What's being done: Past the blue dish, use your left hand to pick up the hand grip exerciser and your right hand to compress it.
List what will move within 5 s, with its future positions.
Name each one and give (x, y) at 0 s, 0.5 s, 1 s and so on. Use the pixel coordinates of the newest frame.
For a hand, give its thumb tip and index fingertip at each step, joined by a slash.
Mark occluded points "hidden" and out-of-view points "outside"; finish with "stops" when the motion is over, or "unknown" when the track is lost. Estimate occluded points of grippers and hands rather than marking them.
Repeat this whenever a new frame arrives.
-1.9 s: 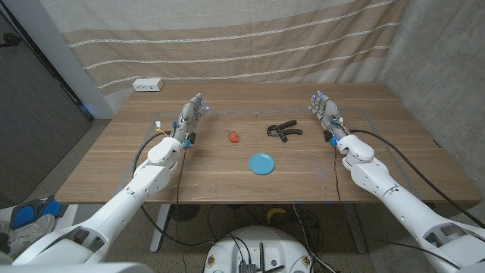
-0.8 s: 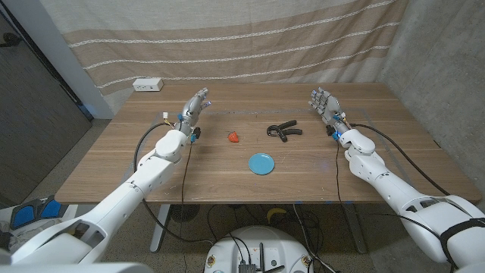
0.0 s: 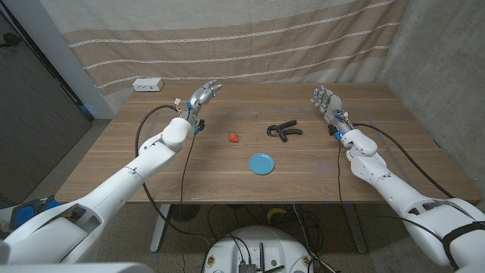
left robot hand: (221, 86)/(216, 80) (227, 83)/(221, 77) (234, 83)/(228, 74) (242, 84)/(236, 74) (249, 87)/(245, 76) (255, 90)/(251, 78) (258, 94)/(255, 82) (260, 99)/(258, 86) (260, 103)/(260, 91) (260, 106)/(260, 96) (260, 110)/(261, 100)
right robot hand: (311, 101)/(322, 86) (311, 99)/(324, 85) (311, 98)/(324, 84) (312, 96)/(324, 83) (313, 96)/(325, 83) (314, 96)/(327, 83) (315, 96)/(328, 83) (316, 96)/(329, 83) (316, 96)/(330, 84) stops

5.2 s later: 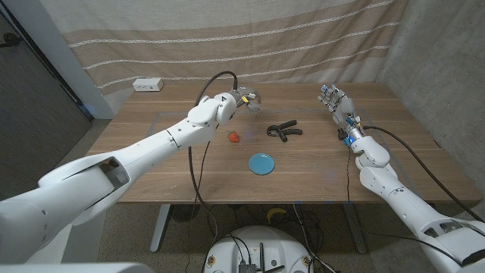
left robot hand: (260, 111)/(261, 102) (261, 114)/(261, 105) (263, 118)/(263, 108) (265, 121)/(267, 111) (268, 122)/(269, 114) (269, 125)/(272, 116) (271, 127)/(273, 119) (272, 128)/(274, 121) (273, 129)/(275, 122) stops

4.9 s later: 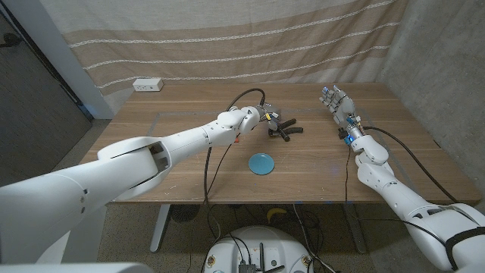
black hand grip exerciser: (285, 130) (285, 128) (284, 127) (284, 126) (283, 120) (284, 113) (285, 104) (286, 96) (285, 89) (285, 83) (285, 81)
left robot hand: (274, 130)/(277, 124) (274, 130)/(277, 124) (274, 129)/(277, 123) (274, 129)/(277, 123) (273, 123)/(276, 117) (273, 115)/(277, 109) (274, 106)/(278, 99) (275, 97)/(279, 89) (274, 90)/(277, 82) (273, 84)/(276, 76) (273, 82)/(276, 74)
right robot hand: (320, 99)/(334, 86) (320, 98)/(334, 85) (320, 98)/(334, 85) (320, 98)/(334, 85) (321, 98)/(334, 84) (322, 97)/(335, 84) (325, 96)/(336, 83) (328, 96)/(336, 83) (332, 94)/(336, 82) (336, 90)/(340, 80) (337, 85)/(343, 77)

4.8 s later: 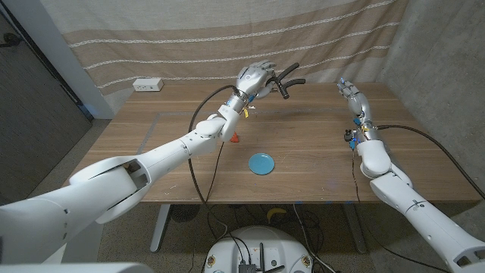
black hand grip exerciser: (285, 81) (286, 80) (286, 80) (286, 80) (287, 79) (288, 78) (291, 77) (294, 77) stops
left robot hand: (273, 83)/(276, 74) (273, 82)/(276, 74) (274, 81)/(277, 73) (274, 81)/(277, 73) (274, 80)/(277, 72) (275, 78)/(279, 71) (277, 77)/(282, 69) (281, 77)/(285, 68) stops
right robot hand: (338, 86)/(342, 78) (337, 84)/(346, 75) (333, 83)/(345, 70) (326, 83)/(341, 65) (320, 83)/(335, 60) (314, 82)/(328, 57) (309, 84)/(322, 56) (307, 85)/(318, 56) (304, 85)/(315, 54) (301, 85)/(312, 53) (300, 84)/(311, 52)

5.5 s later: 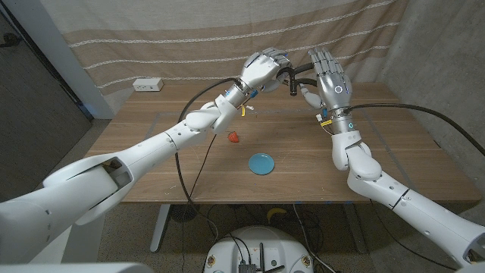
black hand grip exerciser: (296, 77) (296, 80) (296, 77) (288, 72) (280, 66) (278, 65) (280, 64) (285, 63) (291, 63) (296, 62) (301, 61)
left robot hand: (283, 76)/(288, 67) (286, 78)/(290, 70) (284, 76)/(289, 67) (277, 71)/(281, 62) (270, 66)/(273, 57) (268, 63)/(271, 55) (271, 60)/(274, 52) (276, 58)/(280, 50) (282, 56)/(286, 49) (288, 54)/(291, 47) (292, 51)/(295, 46)
right robot hand: (300, 84)/(310, 51) (299, 85)/(308, 51) (305, 83)/(314, 52) (312, 80)/(324, 49) (318, 77)/(333, 47) (319, 77)/(337, 46) (317, 77)/(335, 46) (314, 77)/(332, 45) (311, 77)/(330, 44) stops

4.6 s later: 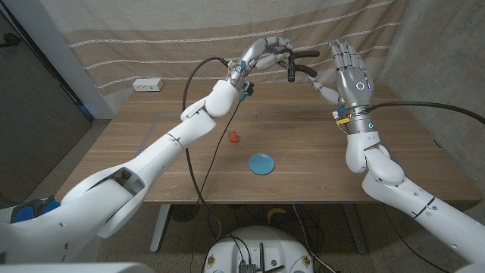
black hand grip exerciser: (297, 62) (302, 61) (303, 61) (304, 61) (305, 62) (306, 64) (308, 65) (308, 65) (308, 64) stops
left robot hand: (289, 54)/(292, 47) (293, 51)/(296, 46) (294, 50)/(298, 45) (296, 50)/(300, 44) (298, 52)/(301, 45) (300, 55)/(304, 47) (301, 57)/(304, 48) (301, 57)/(304, 48) (301, 56)/(305, 48) (300, 55)/(305, 47) (297, 56)/(302, 38)
right robot hand: (310, 78)/(330, 42) (308, 76)/(330, 39) (306, 75)/(326, 37) (305, 75)/(321, 37) (305, 75)/(316, 38) (305, 76)/(311, 41) (305, 76)/(304, 48) stops

